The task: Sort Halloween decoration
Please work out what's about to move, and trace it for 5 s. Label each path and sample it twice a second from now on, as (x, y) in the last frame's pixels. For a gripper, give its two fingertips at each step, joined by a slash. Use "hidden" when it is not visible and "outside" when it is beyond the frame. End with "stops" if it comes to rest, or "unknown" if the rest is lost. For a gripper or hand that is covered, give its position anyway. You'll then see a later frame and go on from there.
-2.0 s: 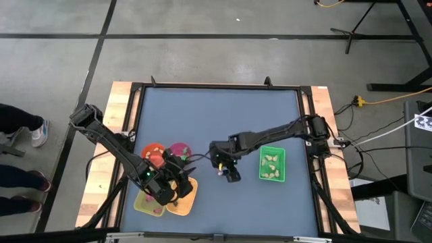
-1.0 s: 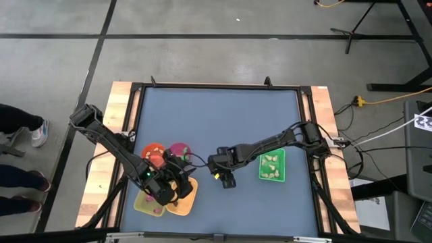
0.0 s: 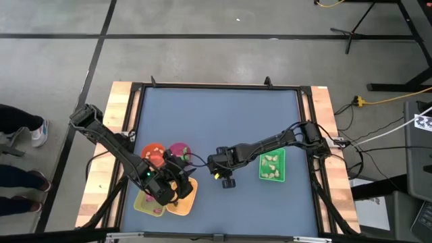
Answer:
robot's left gripper: (194, 164)/(196, 169) (194, 164)/(196, 169) (194, 164)/(196, 169) (194, 164)/(196, 169) (194, 164)/(196, 169) (194, 164)/(196, 169) (192, 176)/(193, 182) (191, 180)/(191, 186) (191, 181)/(191, 187) (177, 192)/(176, 199) (165, 191)/(164, 198)
robot's right gripper: (220, 173)/(220, 172) (220, 173)/(219, 172) (218, 175)/(218, 171) (215, 177)/(214, 170) (216, 176)/(215, 171) (215, 174)/(215, 173) (215, 174)/(215, 173) (207, 176)/(207, 174) (196, 174)/(196, 172) (187, 162)/(187, 160) (173, 153)/(173, 151)

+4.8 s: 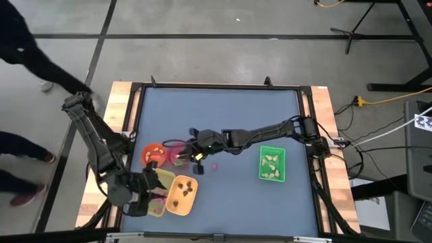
small peach decoration: (178, 156) hidden hidden (161, 151) hidden hidden hidden hidden (161, 151) stops
robot's left gripper: (168, 191)/(167, 198) (165, 190)/(163, 197) (165, 189)/(164, 196) (167, 187)/(165, 194) (175, 167)/(176, 173) (192, 157)/(194, 163) (219, 157)/(220, 165) (230, 148)/(233, 156) (231, 145)/(234, 153) (232, 144)/(235, 152) (229, 146)/(231, 154)
robot's right gripper: (179, 157)/(179, 155) (162, 153)/(162, 151) (154, 156)/(154, 152) (158, 157)/(158, 149) (191, 156)/(190, 150) (230, 155)/(227, 148) (268, 153)/(267, 145) (284, 146)/(283, 139) (279, 146)/(278, 139) (275, 136)/(275, 129) (271, 136)/(272, 130)

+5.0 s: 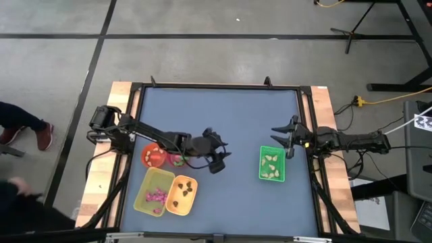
robot's left gripper: (229, 146)/(231, 154) (221, 159)/(224, 167) (218, 163)/(220, 170) (215, 162)/(217, 169) (215, 164)/(216, 168) (215, 165)/(216, 166) (216, 165)/(216, 166) (221, 165)/(222, 166) (208, 173)/(208, 174) (175, 174)/(176, 176) (165, 187)/(166, 190)

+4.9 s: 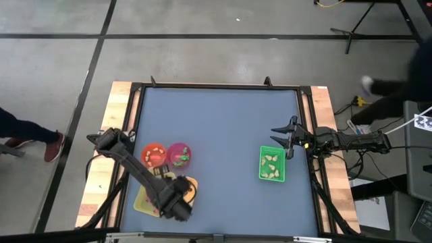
robot's left gripper: (167, 186)/(167, 188) (163, 187)/(165, 193) (187, 174)/(188, 179) (200, 147)/(200, 147) (190, 120)/(190, 120) (181, 116)/(181, 116) (173, 123)/(173, 123) (169, 127)/(169, 127) (169, 133)/(169, 133) stops

